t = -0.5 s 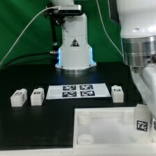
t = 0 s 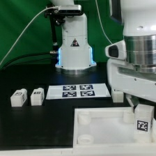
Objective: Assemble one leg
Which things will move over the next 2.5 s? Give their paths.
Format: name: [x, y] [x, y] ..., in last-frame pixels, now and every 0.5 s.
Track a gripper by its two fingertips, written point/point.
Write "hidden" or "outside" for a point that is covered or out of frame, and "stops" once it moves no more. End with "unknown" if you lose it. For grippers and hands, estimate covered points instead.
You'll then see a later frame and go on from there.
robot gripper: [136, 113]/[155, 125] [128, 117]/[155, 120] [135, 117]/[153, 124] [142, 117]/[149, 128] [144, 118]/[146, 131] [144, 119]/[142, 133]

